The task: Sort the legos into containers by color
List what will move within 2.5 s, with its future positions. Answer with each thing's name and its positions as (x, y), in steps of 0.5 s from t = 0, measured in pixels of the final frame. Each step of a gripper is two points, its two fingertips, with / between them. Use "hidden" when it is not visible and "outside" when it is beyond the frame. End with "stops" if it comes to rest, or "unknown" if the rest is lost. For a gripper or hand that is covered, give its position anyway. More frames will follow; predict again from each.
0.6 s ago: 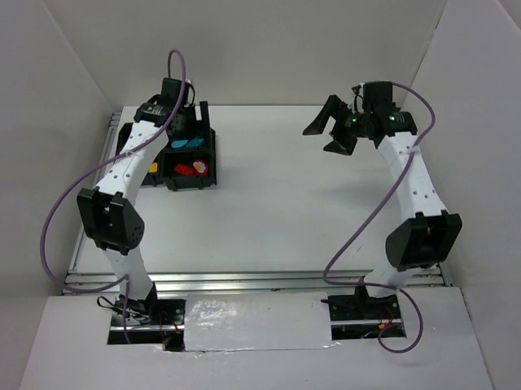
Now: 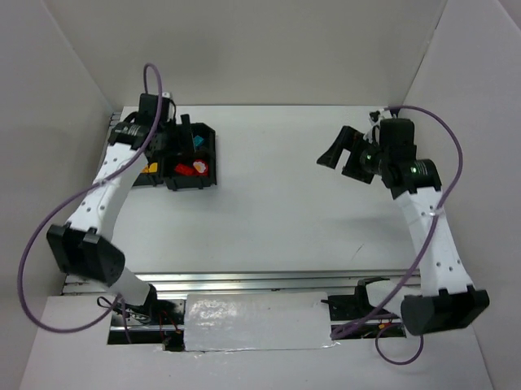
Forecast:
robot's left gripper: (162, 152)/(190, 148) (139, 183)/(169, 178) (139, 187)/(169, 182) (104, 181)/(138, 171) (88, 206)/(122, 194) (94, 209)/(128, 198)
robot's right gripper: (319, 160)/(342, 171) (332, 185)/(357, 191) (329, 190)/(353, 196) (338, 189)/(365, 193) (366, 207)/(395, 209) (359, 207)/(387, 208)

